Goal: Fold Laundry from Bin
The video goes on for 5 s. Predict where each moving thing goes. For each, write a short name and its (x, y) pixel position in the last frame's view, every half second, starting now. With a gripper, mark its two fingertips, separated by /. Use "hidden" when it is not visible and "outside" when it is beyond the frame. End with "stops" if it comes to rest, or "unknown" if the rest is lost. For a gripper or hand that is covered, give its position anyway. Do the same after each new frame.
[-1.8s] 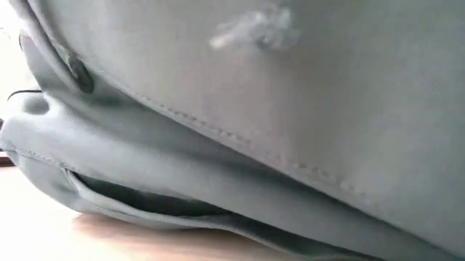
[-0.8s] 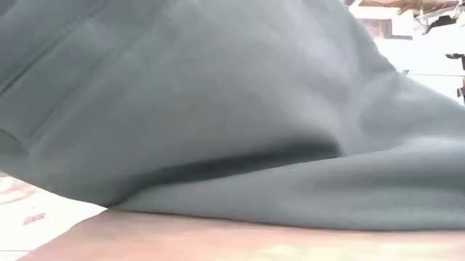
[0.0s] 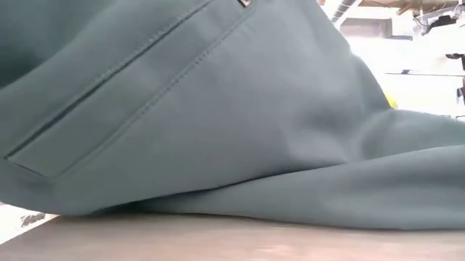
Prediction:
gray-green pants: (211, 123) (197, 127) (191, 127) (189, 127) (189, 127) (191, 127) (192, 127) (194, 127) (196, 127) (195, 124) (194, 122)
robot's left gripper: outside outside outside outside (187, 7)/outside outside (189, 28)/outside (185, 44)/outside (193, 24)/(197, 13) outside outside
robot's right gripper: outside outside (219, 8)/(220, 9) (216, 17)/(216, 18) (212, 22)/(213, 23) (219, 39)/(219, 40) (217, 39)/(217, 40) (205, 31)/(205, 31) (204, 28)/(204, 28) outside/(241, 13) outside

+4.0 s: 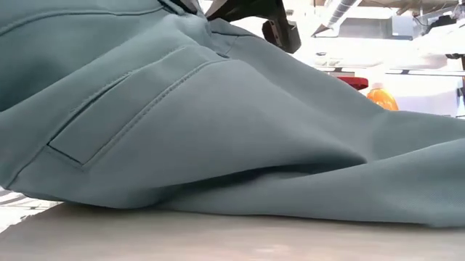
gray-green pants: (196, 127) (195, 124) (194, 122) (170, 124) (71, 141) (133, 101) (138, 111) (140, 114) (143, 112) stops
robot's left gripper: (194, 22)/(196, 15) outside outside outside outside outside outside outside outside outside outside
robot's right gripper: (203, 25)/(203, 26) outside/(249, 8) outside outside outside outside outside outside outside outside outside

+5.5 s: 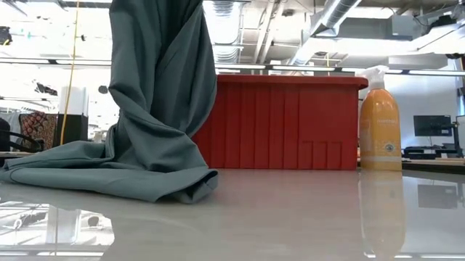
gray-green pants: (143, 112) (149, 116) (294, 112) (236, 98) (249, 97) (294, 94) (306, 99) (307, 110) (243, 88) (200, 87) (129, 110)

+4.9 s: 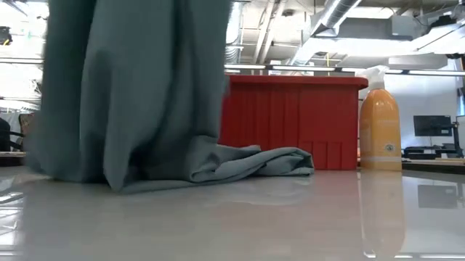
gray-green pants: (138, 102) (91, 145) (91, 146) (94, 151) (158, 152) (168, 149) (178, 154) (182, 156) (201, 157) (229, 165) (207, 170)
robot's right gripper: outside outside (197, 39)/(201, 56) (201, 162)/(209, 158) (340, 182)/(342, 182) (377, 78)/(379, 85) outside/(459, 160) (452, 188)/(419, 186) outside outside (428, 118)/(424, 129)

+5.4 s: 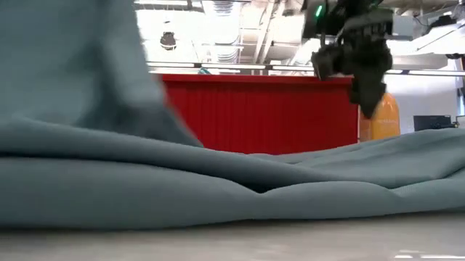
gray-green pants: (178, 152) (160, 134) (160, 134) (178, 134) (196, 134) (178, 134) (171, 137) (167, 136) (167, 131) (170, 142) (223, 168)
robot's right gripper: (369, 112)/(369, 126) outside/(459, 94) outside outside (400, 82)/(400, 82) (380, 102)/(375, 110) (258, 3)/(266, 28) (210, 92)/(222, 109) (294, 218)/(294, 204) outside (309, 65)/(309, 88)

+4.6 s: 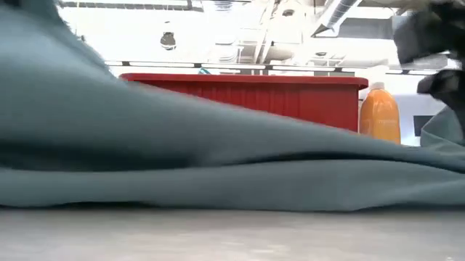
gray-green pants: (171, 145) (236, 174) (225, 170) (225, 171) (218, 168) (207, 163) (196, 159) (185, 154) (185, 156) (180, 154) (173, 151)
robot's left gripper: (7, 6)/(5, 3) outside outside outside outside outside outside outside outside outside outside
robot's right gripper: outside (263, 67)/(270, 90) (124, 68)/(150, 92) (148, 121)/(166, 135) (166, 154)/(179, 158) (167, 177)/(175, 178) (178, 127)/(178, 127) (198, 142)/(201, 143) (267, 118)/(274, 121) (371, 146)/(372, 145) (448, 164)/(447, 164)

